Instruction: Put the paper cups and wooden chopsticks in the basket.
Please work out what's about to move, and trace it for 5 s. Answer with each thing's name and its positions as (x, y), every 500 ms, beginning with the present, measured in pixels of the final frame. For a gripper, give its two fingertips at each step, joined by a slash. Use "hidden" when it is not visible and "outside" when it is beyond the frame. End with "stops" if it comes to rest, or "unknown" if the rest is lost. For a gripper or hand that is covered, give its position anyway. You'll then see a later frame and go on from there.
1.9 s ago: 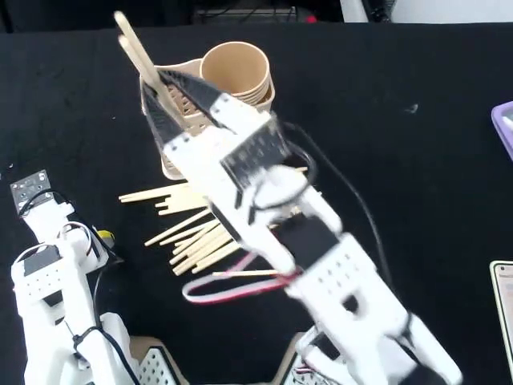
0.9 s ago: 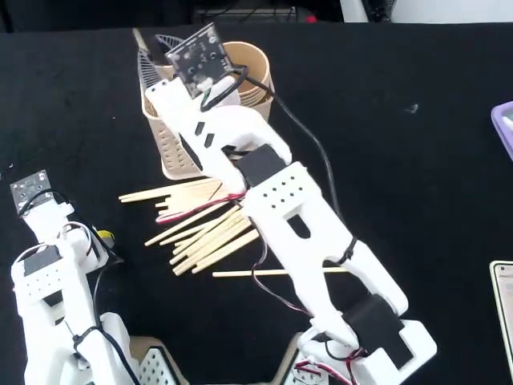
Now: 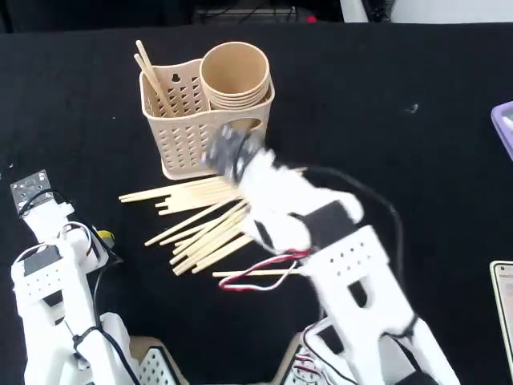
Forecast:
wooden chopstick: (287, 272) (289, 274) (289, 274) (281, 261) (273, 257) (266, 251) (269, 253) (248, 225) (202, 142) (160, 65) (151, 58)
wooden chopstick: (255, 236) (255, 236) (255, 236) (255, 236) (255, 236) (261, 243) (267, 249) (247, 221) (202, 138) (161, 64) (155, 54)
wooden chopstick: (259, 229) (259, 229) (259, 229) (259, 229) (259, 229) (257, 236) (258, 242) (240, 229) (227, 248) (230, 250) (235, 254)
wooden chopstick: (243, 215) (243, 215) (243, 215) (243, 215) (243, 215) (240, 205) (239, 201) stops
wooden chopstick: (208, 211) (208, 211) (208, 211) (208, 211) (208, 211) (203, 202) (200, 199) stops
wooden chopstick: (229, 221) (229, 221) (229, 221) (229, 221) (229, 221) (221, 210) (218, 205) stops
wooden chopstick: (231, 211) (231, 211) (231, 211) (231, 211) (231, 211) (222, 199) (218, 194) stops
right gripper: (244, 201)/(261, 183) (269, 277)/(274, 250) (269, 282)/(273, 255) (261, 269)/(263, 239) (239, 261)/(242, 234) (242, 255)/(243, 239) (244, 256)/(245, 245) (218, 218)/(223, 209) (172, 126)/(184, 115) (130, 38)/(145, 26) (123, 32)/(139, 19)

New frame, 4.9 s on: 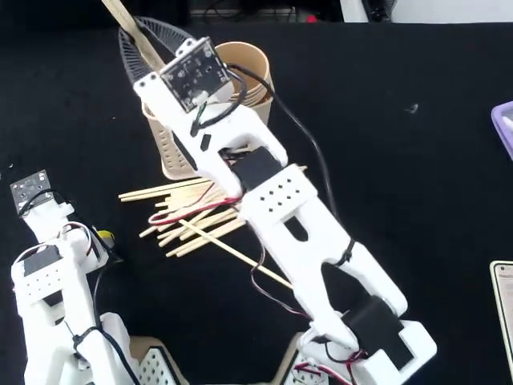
wooden chopstick: (147, 51) (167, 90) (167, 98) (167, 106) (167, 110) stops
wooden chopstick: (150, 49) (175, 76) (183, 85) (192, 95) (196, 99) stops
wooden chopstick: (234, 253) (238, 255) (232, 263) (225, 270) (222, 276) stops
wooden chopstick: (235, 222) (235, 222) (234, 221) (234, 220) (234, 215) (235, 210) (236, 210) (235, 218) (236, 227) stops
wooden chopstick: (239, 201) (239, 201) (240, 204) (242, 207) (240, 207) (236, 205) (236, 205) (236, 213) (238, 224) stops
wooden chopstick: (218, 205) (218, 205) (219, 206) (220, 207) (225, 213) (231, 221) (232, 223) (233, 227) (234, 239) (233, 245) (233, 245)
wooden chopstick: (239, 209) (239, 209) (240, 210) (241, 212) (241, 213) (240, 213) (240, 214) (243, 223) (250, 236) (254, 242) (255, 243)
right gripper: (119, 28)/(134, 17) (139, 47)/(159, 29) (177, 122)/(194, 103) (214, 198)/(230, 177) (233, 237)/(245, 216) (224, 231)/(234, 211) (216, 233)/(225, 209) (220, 233)/(224, 214) (230, 236)/(233, 223) (232, 236)/(235, 224) (228, 230)/(232, 219)

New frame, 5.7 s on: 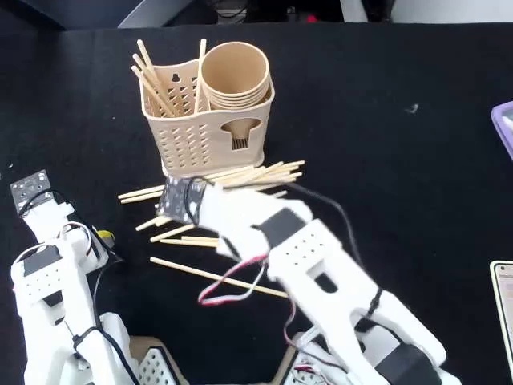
wooden chopstick: (222, 278) (222, 278) (222, 278) (222, 278) (222, 278) (222, 278) (222, 278) (222, 278) (215, 246) (207, 205) (199, 164)
wooden chopstick: (240, 225) (226, 219) (225, 251) (223, 264) (223, 264) (223, 264) (223, 264) (223, 264) (216, 234) (207, 196) (199, 158)
wooden chopstick: (237, 221) (203, 184) (167, 119) (148, 62) (148, 52) (162, 93) (166, 104) stops
wooden chopstick: (240, 218) (208, 185) (172, 119) (150, 61) (149, 52) (160, 94) (163, 106) stops
right gripper: (223, 223)/(227, 213) (186, 181)/(192, 171) (143, 107)/(155, 96) (126, 45)/(140, 36) (123, 32)/(136, 24) (131, 35)/(151, 23) (184, 132)/(203, 117) (216, 260)/(229, 236) (215, 254)/(227, 232) (208, 214)/(219, 198) (202, 175)/(212, 164)

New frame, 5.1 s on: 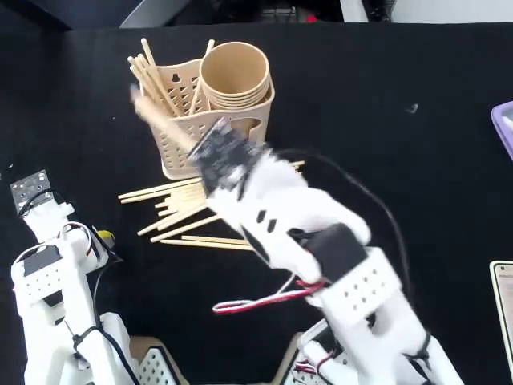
wooden chopstick: (197, 156) (178, 90) (168, 56) (169, 82) (171, 102) stops
wooden chopstick: (197, 150) (179, 86) (170, 53) (169, 83) (168, 105) stops
wooden chopstick: (201, 201) (201, 201) (201, 201) (201, 201) (201, 201) (203, 204) (206, 208) (208, 213) (223, 229) (224, 233) (217, 240)
wooden chopstick: (219, 217) (219, 217) (219, 217) (219, 217) (219, 217) (219, 216) (218, 215) (218, 213) (228, 227) (234, 235) (236, 244)
wooden chopstick: (233, 245) (233, 245) (233, 245) (233, 245) (233, 245) (232, 244) (231, 241) (229, 239) (233, 236) (244, 236) (252, 242)
wooden chopstick: (256, 244) (256, 244) (256, 244) (256, 244) (256, 244) (255, 243) (253, 242) (252, 241) (252, 241) (255, 245) (264, 254)
wooden chopstick: (221, 197) (221, 197) (221, 197) (221, 197) (221, 197) (221, 199) (221, 204) (221, 209) (230, 225) (238, 234) (245, 246)
left gripper: (119, 262)/(123, 260) (119, 262)/(123, 260) (119, 262)/(123, 260) (119, 262)/(123, 260) (119, 262)/(123, 260) (116, 262)/(120, 260) (111, 262)/(115, 259) (106, 261)/(110, 258) stops
right gripper: (200, 167)/(211, 157) (178, 101)/(191, 92) (159, 54)/(173, 47) (168, 48)/(189, 35) (195, 140)/(214, 121) (208, 211)/(221, 189) (204, 227)/(214, 202) (200, 242)/(206, 215) (208, 240)/(214, 223) (221, 243)/(228, 226) (230, 251)/(236, 237)

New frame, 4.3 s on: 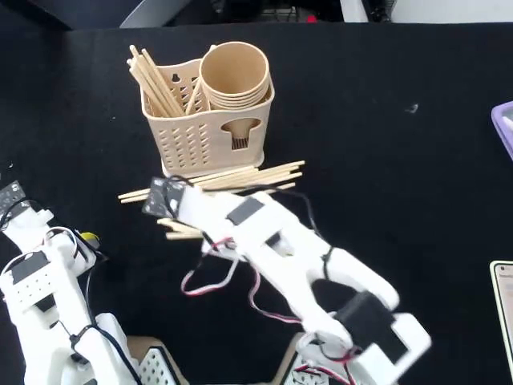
wooden chopstick: (228, 230) (218, 237) (215, 245) (231, 243) (216, 254) (219, 251) (220, 250) (220, 250) (216, 251) (212, 245) (193, 178)
wooden chopstick: (231, 231) (239, 242) (232, 247) (244, 253) (239, 255) (232, 248) (230, 244) (228, 248) (226, 250) (221, 244) (201, 178)
wooden chopstick: (239, 235) (252, 238) (253, 249) stops
wooden chopstick: (253, 241) (258, 252) (273, 257) stops
wooden chopstick: (233, 228) (244, 242) (247, 251) (252, 258) (258, 263) stops
right gripper: (215, 239)/(223, 220) (230, 249)/(236, 234) (231, 253)/(236, 241) (233, 260)/(239, 244) (233, 261)/(240, 246) (226, 250)/(233, 232) (225, 249)/(232, 232) (221, 255)/(229, 238) (217, 256)/(223, 244) (208, 248)/(213, 239) (188, 182)/(198, 172)

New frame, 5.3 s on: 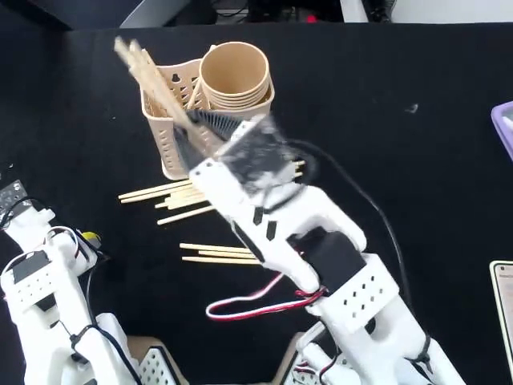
wooden chopstick: (176, 116) (168, 93) (160, 69) (163, 97) (167, 123) stops
wooden chopstick: (184, 117) (173, 92) (163, 66) (173, 78) (179, 97) stops
right gripper: (173, 122)/(188, 111) (161, 93)/(175, 83) (148, 64)/(163, 55) (147, 47)/(164, 35) (192, 115)/(209, 99) (237, 205)/(255, 182) (259, 267)/(279, 238) (257, 270)/(272, 243) (253, 262)/(264, 241) (253, 258)/(265, 241) (254, 257)/(266, 241)

